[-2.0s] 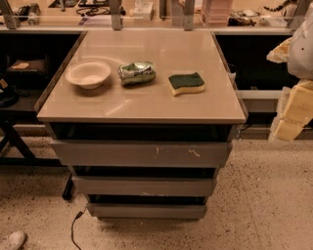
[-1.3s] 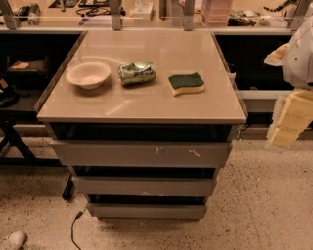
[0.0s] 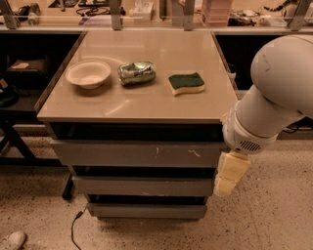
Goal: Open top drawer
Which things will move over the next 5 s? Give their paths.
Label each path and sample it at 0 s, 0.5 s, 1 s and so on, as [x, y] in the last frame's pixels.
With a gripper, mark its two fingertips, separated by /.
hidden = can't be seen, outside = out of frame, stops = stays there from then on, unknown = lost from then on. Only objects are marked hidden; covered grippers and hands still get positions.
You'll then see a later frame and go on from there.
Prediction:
robot gripper: [221, 193]/[223, 120] [208, 197]/[214, 127] [196, 200]/[206, 135] [185, 201]/[198, 139] [181, 197]/[193, 138] [180, 194]/[191, 138] [181, 191]/[189, 139] [181, 194]/[188, 141] [180, 189]/[187, 144] [183, 176]/[186, 153] [184, 166]/[186, 158]

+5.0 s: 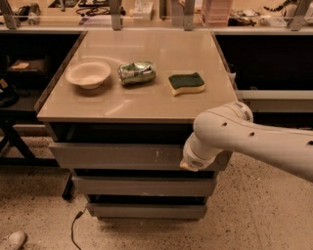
grey top drawer: [142, 138] [141, 140] [141, 142] [141, 146] [140, 150] [140, 151] [140, 151] [140, 152] [140, 153] [140, 155] [139, 158]
robot gripper: [184, 166]/[186, 158] [185, 165]/[187, 157] [184, 163]/[186, 155] [185, 169]/[187, 161] [186, 177]/[188, 168] [187, 178]/[188, 169] [187, 179]/[189, 170] [188, 181]/[189, 172] [188, 184]/[189, 174] [189, 187]/[190, 177] [189, 193]/[191, 183]

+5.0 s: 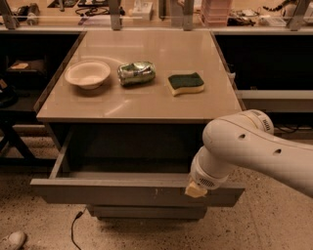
grey top drawer: [139, 158] [139, 160] [138, 162] [138, 164] [138, 166] [138, 167] [138, 169] [137, 171] [137, 172] [137, 174] [136, 176]
robot gripper: [189, 193]/[191, 183] [190, 197]/[191, 186] [190, 201]/[192, 190] [191, 204]/[192, 193] [191, 208]/[193, 197] [192, 210]/[193, 199] [192, 213]/[194, 202] [193, 217]/[194, 206] [192, 219]/[194, 208] [193, 223]/[195, 211] [194, 227]/[196, 215]

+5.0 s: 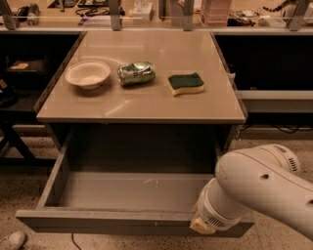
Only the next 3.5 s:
robot gripper: [194, 227]/[196, 215] [195, 230]/[196, 218] [195, 233]/[196, 220] [195, 235]/[197, 223] [196, 235]/[197, 223] [194, 246]/[199, 217] [198, 248]/[208, 200] [206, 248]/[223, 191]

